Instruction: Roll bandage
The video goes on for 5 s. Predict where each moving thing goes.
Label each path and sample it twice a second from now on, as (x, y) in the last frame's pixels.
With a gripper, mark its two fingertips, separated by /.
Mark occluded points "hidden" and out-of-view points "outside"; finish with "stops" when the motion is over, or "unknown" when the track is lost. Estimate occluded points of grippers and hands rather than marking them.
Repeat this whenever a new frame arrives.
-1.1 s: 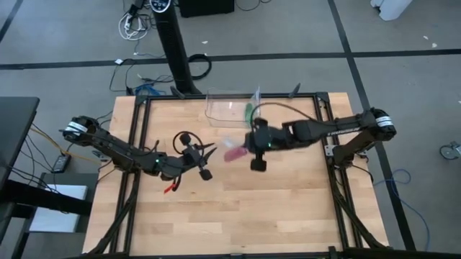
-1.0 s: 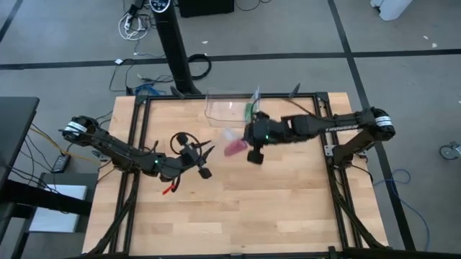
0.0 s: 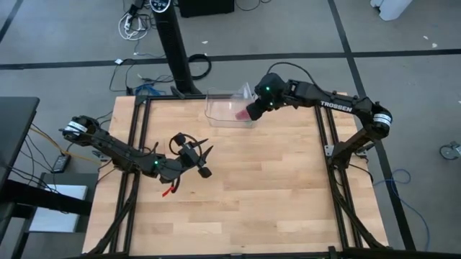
robot's left gripper: (208, 139)/(213, 146) (211, 142)/(215, 148) (210, 141)/(214, 148) (220, 153)/(221, 156) (223, 166)/(223, 167) (202, 158)/(202, 158) (191, 155)/(191, 155) (187, 158)/(187, 158) (180, 151)/(180, 151) stops
robot's right gripper: (253, 107)/(253, 107) (253, 109)/(254, 109) (251, 107)/(253, 107) (245, 119)/(247, 114) (239, 136)/(239, 136) (262, 141)/(262, 141) (278, 145)/(278, 145) (285, 147)/(285, 147) (290, 138)/(290, 138) (287, 137)/(287, 137) (284, 139)/(284, 139)

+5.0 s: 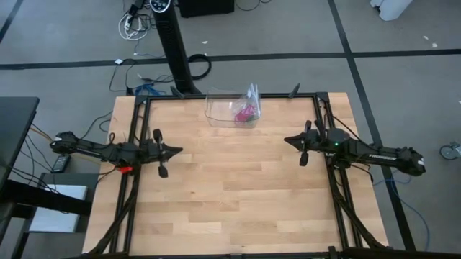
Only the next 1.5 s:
robot's left gripper: (183, 150)/(183, 150) (179, 167)/(179, 167) stops

